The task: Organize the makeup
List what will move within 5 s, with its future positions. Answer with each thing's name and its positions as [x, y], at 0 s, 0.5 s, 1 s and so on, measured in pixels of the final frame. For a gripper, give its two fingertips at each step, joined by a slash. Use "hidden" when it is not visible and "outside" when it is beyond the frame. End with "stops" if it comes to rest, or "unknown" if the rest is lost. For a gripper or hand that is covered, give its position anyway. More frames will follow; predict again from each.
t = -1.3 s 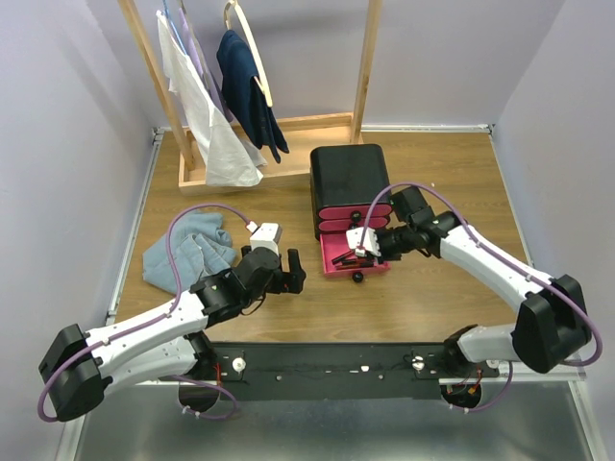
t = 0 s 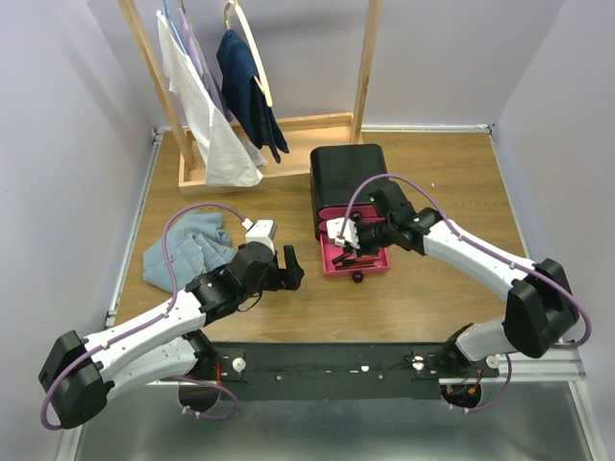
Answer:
pink bottom drawer: [355, 255] [355, 255] [355, 255] [354, 254] [354, 245] [352, 233] [352, 227] [352, 226] [351, 222] stops
robot's left gripper: [273, 269]/[302, 271] [277, 264]/[306, 267] [280, 257]/[308, 259] [277, 254]/[306, 255] [275, 253]/[303, 254] [273, 253]/[302, 254] [271, 253]/[299, 253] [270, 254]/[298, 254] [269, 252]/[297, 252] [267, 252]/[295, 252] [239, 247]/[270, 245]
robot's right gripper: [343, 251]/[343, 251] [368, 285]/[368, 285] [374, 290]/[374, 289] [370, 286]/[370, 285] [364, 268]/[364, 267] [357, 248]/[359, 245] [356, 242]/[357, 237] [354, 261]/[354, 258] [347, 253]/[348, 243] [354, 259]/[355, 245] [398, 226]/[409, 212]

